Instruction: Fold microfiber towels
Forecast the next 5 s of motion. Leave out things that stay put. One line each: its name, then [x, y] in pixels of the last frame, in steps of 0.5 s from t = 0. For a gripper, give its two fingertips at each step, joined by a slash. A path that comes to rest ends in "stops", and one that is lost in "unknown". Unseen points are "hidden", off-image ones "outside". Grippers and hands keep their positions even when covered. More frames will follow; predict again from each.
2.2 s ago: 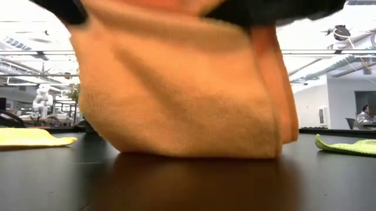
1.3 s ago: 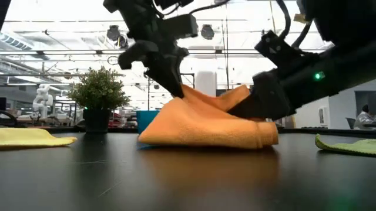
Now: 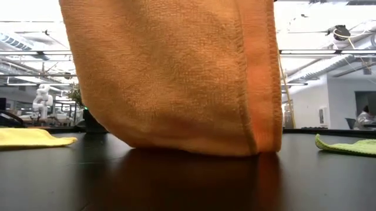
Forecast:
orange microfiber towel: [176, 66] [189, 93] [200, 113] [202, 106] [203, 114] [204, 124] [204, 125] [203, 125] [203, 125] [203, 125] [206, 128]
left gripper: outside outside [161, 84]/[165, 82] [155, 82]/[160, 80] [157, 94]/[162, 92] [165, 101]/[170, 99] [148, 98]/[157, 95] [110, 93]/[128, 90] [117, 110]/[132, 114] [132, 127]/[140, 125] [132, 129]/[141, 127]
right gripper: outside outside [224, 92]/[227, 90] [226, 71]/[230, 67] [238, 91]/[242, 87] [250, 112]/[254, 109] [244, 92]/[249, 94] [227, 57]/[234, 66] [216, 102]/[222, 104] [222, 106]/[228, 109] [227, 117]/[231, 118]

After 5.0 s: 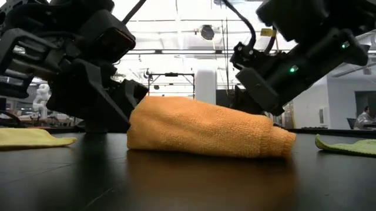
orange microfiber towel: [206, 128] [199, 138] [191, 138] [184, 138] [184, 138] [184, 139] [187, 139] [196, 136] [207, 132] [214, 132] [214, 129]
left gripper: [132, 129]/[141, 127] [78, 154]/[106, 149] [82, 119]/[108, 118] [86, 84]/[110, 86] [88, 125]/[115, 113] [98, 152]/[136, 115] [116, 155]/[150, 111] [134, 143]/[154, 110] [149, 130]/[158, 109] [158, 124]/[162, 114] [160, 115]/[161, 106]
right gripper: [227, 117]/[231, 118] [224, 124]/[229, 125] [217, 93]/[219, 99] [210, 62]/[209, 72] [208, 43]/[206, 56] [207, 43]/[205, 56] [207, 43]/[205, 56] [207, 44]/[205, 56] [209, 43]/[206, 55] [200, 72]/[200, 78] [189, 90]/[189, 84]

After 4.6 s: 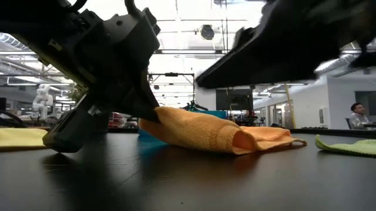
orange microfiber towel: [214, 132] [213, 128] [212, 125] [210, 125] [206, 124] [200, 113] [201, 114] [199, 115] [197, 116] [182, 107] [179, 81]
left gripper: [160, 123]/[162, 114] [160, 113]/[161, 104] [159, 102]/[162, 93] [160, 101]/[163, 91] [157, 103]/[161, 93] [147, 103]/[157, 77] [161, 111]/[175, 80] [165, 116]/[174, 87] [165, 118]/[168, 94] [157, 97]/[159, 77] [151, 52]/[152, 34]
right gripper: [197, 80]/[199, 85] [187, 93]/[187, 84] [157, 107]/[173, 87] [170, 123]/[188, 101] [190, 133]/[206, 113] [189, 107]/[200, 96] [184, 107]/[195, 97] [181, 105]/[191, 95] [179, 99]/[188, 90] [196, 90]/[199, 74] [210, 115]/[220, 87]

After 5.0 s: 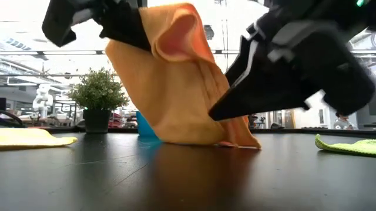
orange microfiber towel: [179, 81] [178, 82] [170, 87] [155, 84] [154, 76] [173, 75] [187, 74] [177, 62] [176, 40] [181, 45] [182, 47]
left gripper: [151, 52]/[152, 34] [150, 51]/[151, 34] [138, 60]/[140, 43] [127, 75]/[126, 58] [124, 72]/[122, 58] [117, 49]/[121, 40] [112, 38]/[120, 33] [119, 67]/[124, 58] [125, 53]/[130, 44] [162, 64]/[160, 51] [182, 57]/[177, 45]
right gripper: [210, 115]/[220, 87] [199, 116]/[208, 99] [192, 113]/[200, 105] [186, 89]/[192, 82] [185, 64]/[189, 58] [194, 53]/[198, 49] [201, 43]/[206, 40] [199, 31]/[203, 29] [198, 13]/[203, 11] [196, 17]/[200, 16] [196, 19]/[200, 18]

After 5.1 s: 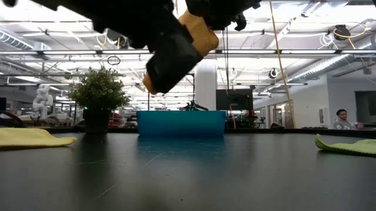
orange microfiber towel: [182, 47] [172, 54] [159, 49] [161, 59] [175, 72] [180, 78] [185, 86] [193, 81] [196, 94] [196, 97] [195, 104]
left gripper: [184, 54]/[179, 42] [172, 54]/[169, 46] [153, 15]/[153, 9] [134, 40]/[136, 37] [156, 53]/[157, 50] [162, 62]/[163, 60] [166, 74]/[168, 71] [170, 70]/[171, 69] [173, 83]/[175, 81] [173, 93]/[175, 90] [169, 99]/[171, 97]
right gripper: [196, 19]/[200, 18] [192, 31]/[196, 29] [187, 52]/[191, 47] [185, 58]/[189, 55] [196, 73]/[199, 69] [200, 76]/[203, 74] [204, 82]/[207, 80] [210, 73]/[213, 71] [213, 88]/[216, 86] [211, 88]/[214, 86] [209, 101]/[211, 98]

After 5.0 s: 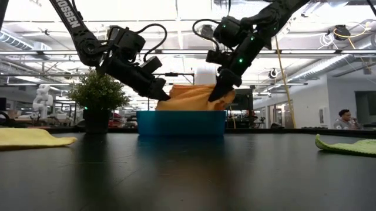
orange microfiber towel: [195, 104] [195, 108] [195, 112] [195, 113] [194, 117] [194, 118] [194, 118] [193, 119] stops
left gripper: [169, 99]/[171, 97] [167, 102]/[168, 99] [166, 104]/[165, 102] [167, 104]/[164, 101] [168, 103]/[166, 100] [164, 63]/[163, 61] [146, 54]/[145, 52] [141, 46]/[139, 42] [135, 38]/[134, 33] [128, 32]/[127, 26] [105, 31]/[103, 26]
right gripper: [209, 101]/[211, 98] [205, 105]/[208, 103] [202, 109]/[205, 108] [200, 110]/[205, 109] [199, 102]/[207, 100] [194, 85]/[197, 83] [204, 103]/[206, 102] [210, 81]/[212, 80] [216, 60]/[218, 58] [221, 32]/[223, 29] [234, 56]/[236, 54]

